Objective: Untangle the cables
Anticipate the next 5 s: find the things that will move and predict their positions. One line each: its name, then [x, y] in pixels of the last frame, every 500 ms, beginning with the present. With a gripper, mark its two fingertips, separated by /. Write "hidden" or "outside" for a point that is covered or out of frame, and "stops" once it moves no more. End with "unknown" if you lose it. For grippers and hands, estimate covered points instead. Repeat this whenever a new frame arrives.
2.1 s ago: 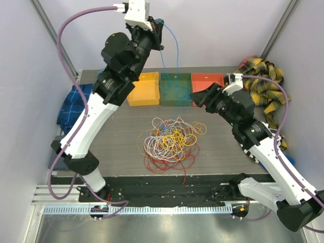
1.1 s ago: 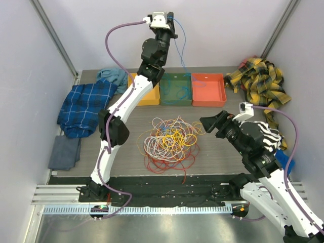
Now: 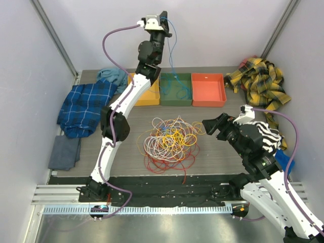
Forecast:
blue cable: [172, 74] [174, 80] [176, 87] [176, 91] stops
yellow plastic bin: [143, 89] [143, 89] [143, 89] [143, 89] [143, 89] [143, 91] [142, 99] stops
robot's left gripper: [165, 11]/[165, 11] [166, 11]/[166, 11] [170, 54]/[186, 55] [159, 58]/[177, 57] [132, 75]/[148, 69] [141, 99]/[154, 91] [149, 94]/[157, 86] [148, 92]/[156, 84] [148, 84]/[157, 75] [149, 94]/[157, 86] [153, 88]/[157, 83]
robot's right gripper: [203, 121]/[216, 124] [204, 121]/[217, 124] [204, 121]/[217, 124] [204, 122]/[217, 125] [205, 116]/[219, 119] [200, 115]/[213, 119] [199, 116]/[212, 120] [199, 117]/[212, 121] stops

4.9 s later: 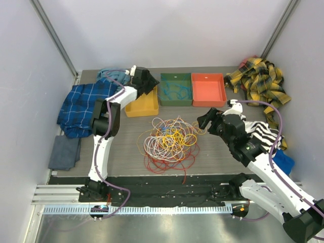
robot's left gripper: [152, 88]/[158, 82] [156, 84]/[156, 84] [155, 76]/[155, 76] [158, 73]/[158, 73] [148, 89]/[158, 82] [146, 88]/[154, 82] [153, 91]/[159, 87] [153, 93]/[159, 87] [153, 100]/[157, 94] [148, 93]/[152, 86] [152, 93]/[155, 88]

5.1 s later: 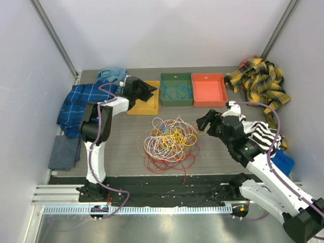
yellow plastic bin: [143, 98] [143, 98] [142, 98] [142, 98] [142, 98] [142, 98] [142, 98] [142, 97] [143, 97] [144, 90] [144, 89]
robot's left gripper: [153, 94]/[156, 88] [154, 94]/[157, 89] [156, 83]/[156, 83] [171, 52]/[171, 52] [175, 80]/[175, 80] [165, 85]/[175, 77] [140, 88]/[150, 80] [138, 116]/[138, 116] [143, 115]/[143, 115] [146, 105]/[149, 103] [132, 104]/[148, 97]
robot's right gripper: [198, 120]/[211, 124] [197, 121]/[210, 124] [197, 120]/[211, 124] [198, 121]/[212, 124] [200, 121]/[213, 124] [200, 121]/[213, 124] [199, 120]/[212, 124] [200, 121]/[204, 123] [201, 121]/[208, 123] [200, 121]/[208, 123] [187, 133]/[196, 133]

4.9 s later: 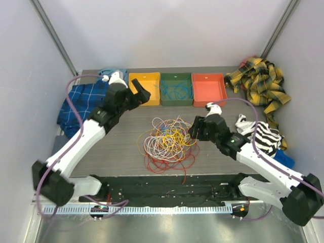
short white cable: [170, 136] [170, 136] [170, 136] [172, 126] [180, 101] [200, 86] [205, 87] [224, 88] [251, 94] [219, 100] [209, 105]
robot's left gripper: [134, 101]/[149, 94] [117, 134]/[133, 127] [116, 137]/[132, 130] [116, 139]/[132, 133] [117, 140]/[133, 134] [120, 141]/[135, 134] [127, 137]/[142, 131] [162, 118]/[177, 121] [183, 113]/[196, 124] [147, 118]/[163, 124] [135, 129]/[150, 132]
robot's right gripper: [189, 131]/[199, 131] [174, 140]/[183, 138] [165, 129]/[175, 128] [170, 124]/[171, 124] [176, 59]/[177, 59] [216, 33]/[216, 33] [199, 64]/[199, 64] [260, 27]/[260, 27] [243, 53]/[243, 53] [224, 65]/[224, 65] [227, 46]/[227, 46]

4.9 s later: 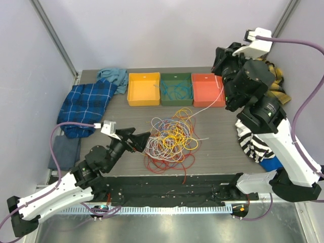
short white cable: [209, 105] hidden [233, 123] [225, 128] [220, 130] [219, 130] [219, 130] [218, 129] [218, 126] stops
robot's left gripper: [135, 128]/[150, 132] [138, 132]/[153, 135] [141, 135]/[155, 137] [142, 138]/[156, 140] [142, 139]/[156, 141] [143, 141]/[157, 142] [144, 143]/[158, 144] [143, 142]/[156, 144] stops
robot's right gripper: [221, 48]/[221, 48] [261, 46]/[261, 46] [234, 78]/[235, 78] [222, 101]/[225, 103] [214, 110]/[225, 117] [210, 126]/[220, 132] [206, 135]/[217, 142] [208, 132]/[217, 141] [210, 124]/[213, 129] [207, 126]/[207, 126] [208, 114]/[218, 121]

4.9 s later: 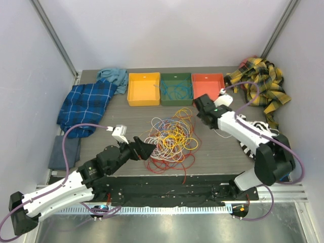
short white cable: [219, 125] [219, 124] [219, 124] [220, 122] [223, 119] [215, 65] [212, 47] [213, 45] [222, 40] [221, 43] [212, 66]
robot's left gripper: [142, 143]/[155, 145] [146, 145]/[158, 146] [144, 145]/[156, 146] [145, 147]/[157, 147] [145, 148]/[158, 148] [147, 148]/[161, 148] [144, 145]/[158, 145] stops
robot's right gripper: [206, 116]/[215, 122] [225, 119]/[237, 128] [227, 126]/[239, 133] [228, 125]/[234, 129] [230, 110]/[230, 110] [240, 43]/[240, 43] [231, 28]/[231, 28] [235, 23]/[236, 23] [248, 9]/[248, 9] [248, 14]/[248, 14] [234, 43]/[234, 43]

